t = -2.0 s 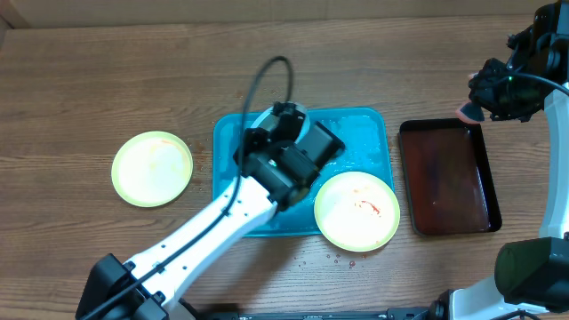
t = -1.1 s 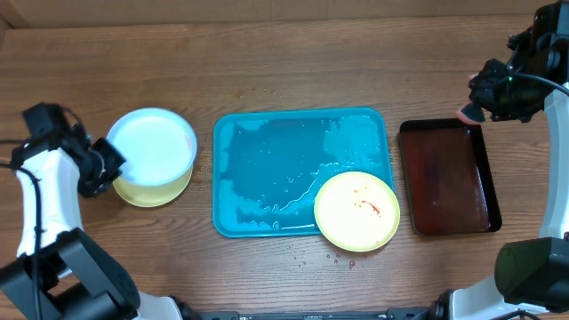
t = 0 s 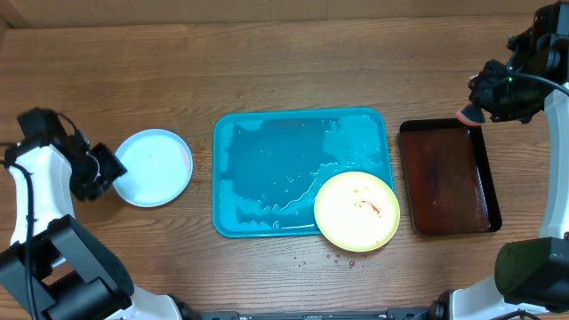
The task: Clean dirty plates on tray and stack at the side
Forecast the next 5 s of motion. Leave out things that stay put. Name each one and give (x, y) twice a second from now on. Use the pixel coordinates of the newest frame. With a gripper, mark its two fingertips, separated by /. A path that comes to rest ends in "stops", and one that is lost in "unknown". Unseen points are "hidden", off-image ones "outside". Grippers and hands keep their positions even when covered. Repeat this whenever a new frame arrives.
yellow plate with red stain: (357, 212) (357, 212) (357, 212) (357, 212) (352, 208) (336, 194) (313, 172) (308, 167) (305, 163) stops
red and green sponge: (471, 101) (471, 101) (471, 101) (471, 101) (471, 101) (466, 100) (424, 110) (372, 128) (331, 146) (326, 160) (303, 156)
robot's left gripper: (112, 183)/(127, 170) (229, 139)/(253, 139) (312, 176)/(334, 186) (313, 188)/(330, 196) (316, 193)/(322, 196) (301, 178)/(301, 179) (262, 159)/(263, 159) (266, 160)/(271, 160) stops
robot's right gripper: (477, 101)/(477, 101) (477, 101)/(477, 101) (477, 101)/(477, 101) (477, 101)/(477, 101) (477, 99)/(477, 100) (473, 99)/(473, 99) (402, 93)/(402, 93) (340, 125)/(340, 125) (331, 142)/(331, 142) (330, 158)/(330, 158) (288, 158)/(288, 158)

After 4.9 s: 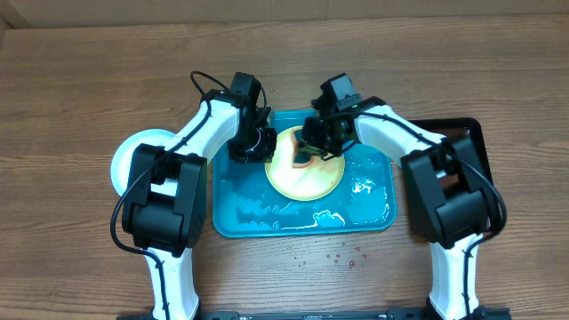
yellow plate with red stain: (305, 163) (305, 163) (307, 158) (306, 160) (301, 160) (285, 148) (278, 127) (281, 129) (248, 146) (183, 139) (156, 161)
red and green sponge: (303, 149) (300, 180) (324, 151) (308, 152) (375, 146) (443, 122) (470, 112) stops
robot's left gripper: (270, 161)/(270, 161) (270, 161)/(270, 161) (270, 162)/(271, 162) (270, 162)/(270, 162) (261, 162)/(261, 162) (240, 131)/(241, 131) (259, 112)/(259, 112) (260, 115)/(260, 115) (217, 136)/(217, 136) (124, 164)/(125, 163) (115, 196)/(118, 193)
robot's right gripper: (296, 152)/(296, 152) (307, 183)/(307, 183) (320, 136)/(320, 136) (291, 168)/(291, 168) (381, 130)/(381, 130) (469, 108)/(469, 108) (478, 110)/(478, 110) stops

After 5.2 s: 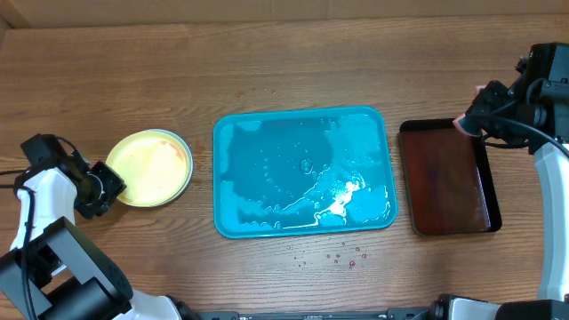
red and green sponge: (470, 113) (468, 120) (450, 152) (439, 169) stops
robot's left gripper: (114, 198)/(125, 187) (138, 175)/(155, 163) (185, 130)/(212, 128) (215, 125)/(253, 136) (215, 125)/(253, 136) (215, 125)/(253, 136) (214, 125)/(253, 136) (214, 125)/(253, 136) stops
robot's right gripper: (478, 112)/(478, 112) (476, 117)/(477, 117) (453, 144)/(457, 145) (446, 165)/(451, 165) (448, 125)/(477, 130) (474, 125)/(534, 138) (482, 128)/(544, 141) (447, 145)/(502, 146) (419, 176)/(466, 172) (415, 179)/(460, 177) (415, 179)/(460, 177)

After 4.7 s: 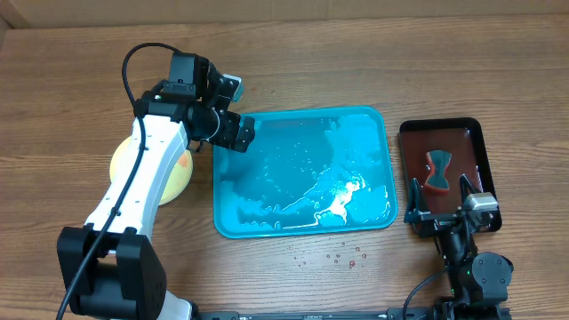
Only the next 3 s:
robot's left gripper: (214, 125)/(253, 136) (199, 98)/(241, 112) (146, 142)/(199, 148) (157, 181)/(206, 186) (158, 185)/(207, 190) stops

